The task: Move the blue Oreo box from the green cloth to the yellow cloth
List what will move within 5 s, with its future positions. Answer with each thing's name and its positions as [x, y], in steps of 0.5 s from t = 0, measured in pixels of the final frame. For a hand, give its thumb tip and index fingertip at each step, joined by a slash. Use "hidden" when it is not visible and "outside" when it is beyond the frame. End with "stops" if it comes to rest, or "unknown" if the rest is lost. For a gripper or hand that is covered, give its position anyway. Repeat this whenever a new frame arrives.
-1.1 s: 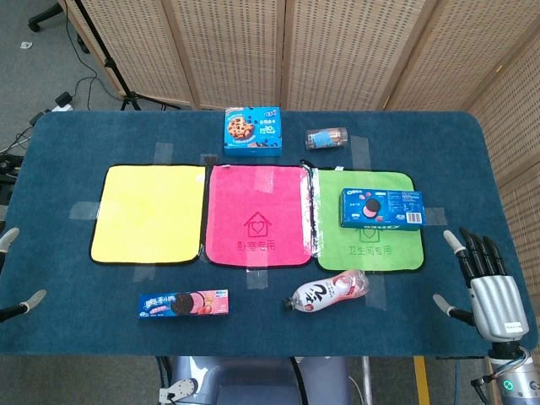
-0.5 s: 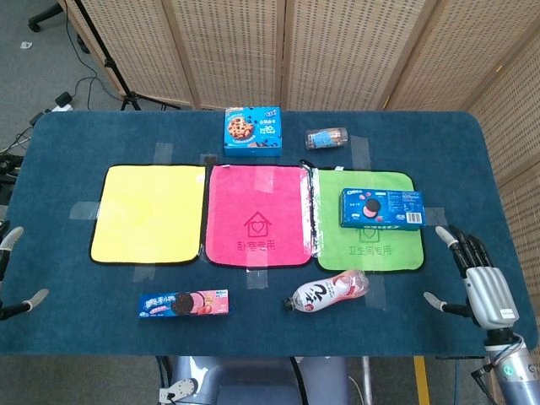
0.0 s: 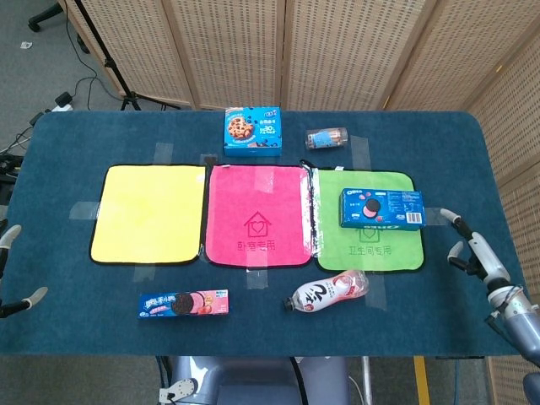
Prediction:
blue Oreo box: [382, 209] [382, 209] [368, 210] [334, 213] [291, 212] [269, 203] [256, 197] stops
left robot hand: [46, 288]/[20, 226] [44, 287]/[17, 225] [41, 287]/[12, 224] [39, 286]/[8, 224] [35, 285]/[2, 223] [33, 283]/[1, 222] [34, 282]/[2, 222] [30, 281]/[0, 221] [35, 281]/[3, 219] [58, 266]/[34, 206] [140, 217]/[155, 176]
right robot hand: [462, 243]/[441, 211] [452, 222]/[434, 196] [423, 220]/[406, 197] [383, 222]/[363, 200] [332, 231]/[313, 209] [301, 230]/[283, 210] [277, 234]/[256, 213] [277, 228]/[254, 203] [335, 217]/[324, 178] [422, 228]/[439, 163] [439, 252]/[463, 190]

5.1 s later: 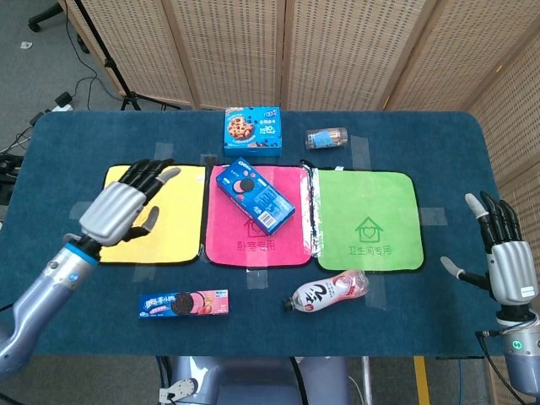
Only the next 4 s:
blue Oreo box: [256, 196] [256, 196] [256, 196] [255, 196] [248, 199] [226, 206] [196, 213] [163, 217] [136, 219]
left robot hand: [157, 208]/[179, 170] [251, 202]/[276, 173] [280, 215]/[302, 190] [279, 222]/[298, 197] [263, 223]/[281, 197] [240, 229]/[259, 204] [208, 236]/[228, 212] [174, 240]/[194, 216] [145, 235]/[165, 209]
right robot hand: [442, 257]/[467, 195] [453, 251]/[482, 188] [459, 250]/[490, 187] [462, 248]/[495, 185] [460, 249]/[492, 185] [457, 250]/[488, 186] [454, 252]/[485, 188] [451, 252]/[481, 188] [448, 254]/[477, 189]

